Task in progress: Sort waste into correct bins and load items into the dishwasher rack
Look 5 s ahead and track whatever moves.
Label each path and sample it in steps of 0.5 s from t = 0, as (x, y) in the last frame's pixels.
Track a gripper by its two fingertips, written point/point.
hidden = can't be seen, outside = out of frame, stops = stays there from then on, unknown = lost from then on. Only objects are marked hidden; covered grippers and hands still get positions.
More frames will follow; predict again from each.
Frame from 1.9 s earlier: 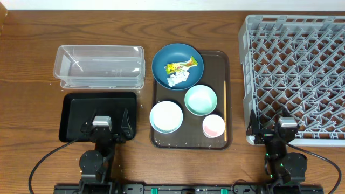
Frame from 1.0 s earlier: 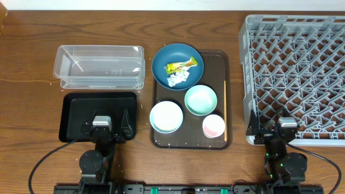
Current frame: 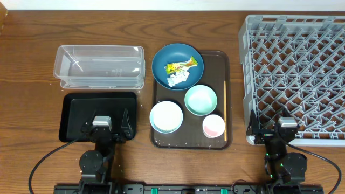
robot's left gripper: (98, 109)/(126, 110) (99, 108)/(127, 108) (106, 95)/(133, 96) (110, 94)/(136, 95) (132, 66)/(157, 71) (161, 71)/(181, 78) (163, 78)/(178, 83) (169, 80)/(173, 82) (163, 64)/(165, 64) (121, 54)/(132, 55) (151, 59)/(166, 62)
robot's right gripper: (253, 110)/(282, 109) (258, 107)/(289, 108) (260, 93)/(292, 94) (250, 88)/(280, 87) (249, 88)/(278, 87) stops

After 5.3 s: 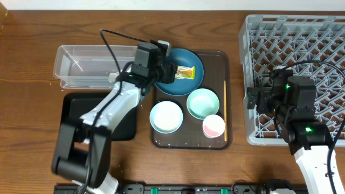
yellow snack wrapper: (179, 71) (179, 71) (180, 72) (184, 74) (187, 75) (179, 69) (140, 55) (120, 65) stops
robot's left gripper: (163, 63)/(177, 67) (160, 62)/(176, 65) (162, 64)/(176, 67) (168, 66)/(180, 70) (174, 68)/(175, 68) (170, 62)/(170, 62) (120, 48)/(120, 48) (101, 56)/(111, 55) (103, 62)/(124, 60) (130, 75)/(150, 76) (174, 96)/(192, 106)

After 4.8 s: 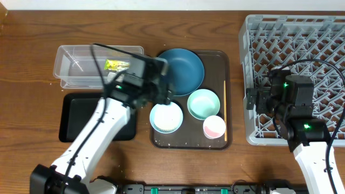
pink cup: (214, 127) (214, 127) (212, 127) (201, 108) (189, 89) (189, 82) (197, 85) (200, 87) stops
robot's left gripper: (159, 87)/(178, 93) (189, 110)/(205, 122) (199, 120)/(207, 127) (203, 123)/(203, 123) (180, 84)/(180, 84) (179, 76)/(179, 76) (192, 84)/(192, 84) stops
robot's right gripper: (247, 90)/(276, 90) (247, 90)/(276, 90) (247, 90)/(276, 90) (247, 90)/(276, 90) (246, 88)/(274, 87) (219, 92)/(238, 78) (211, 101)/(219, 82) (201, 104)/(207, 83) (202, 100)/(207, 85) stops

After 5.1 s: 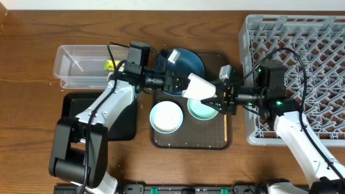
pink cup: (198, 88) (211, 82) (254, 68) (318, 73) (342, 92) (344, 106) (339, 110) stops
robot's left gripper: (193, 84)/(194, 85) (174, 89)/(178, 88) (142, 83)/(153, 84) (139, 83)/(150, 84) stops
robot's right gripper: (202, 100)/(206, 86) (210, 93)/(220, 86) (255, 69)/(270, 69) (317, 75)/(333, 83) outside outside (337, 100)/outside (325, 60)/(343, 73) (240, 59)/(259, 57) (212, 92)/(224, 89) (217, 100)/(221, 99)

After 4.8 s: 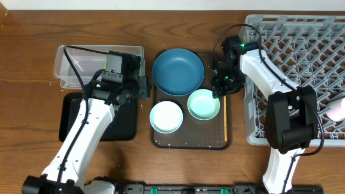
mint green bowl: (203, 105) (207, 104) (247, 53) (322, 11) hidden hidden hidden hidden hidden hidden hidden
robot's right gripper: (215, 97)/(222, 96) (220, 102)/(220, 102) (269, 50)/(269, 50) outside outside outside outside outside outside outside outside

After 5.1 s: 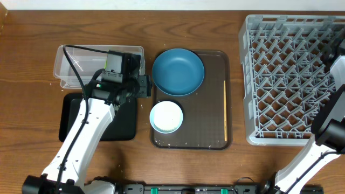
dark blue plate: (178, 72) (178, 72) (178, 72) (178, 72) (178, 72) (178, 72) (180, 72) (190, 63) (243, 21) (314, 5) hidden
robot's right gripper: outside outside outside (325, 47)/outside (241, 44)/(258, 43) (201, 63)/(216, 60) (204, 72)/(210, 71) (209, 68)/(209, 68) (279, 8)/(279, 8) outside outside

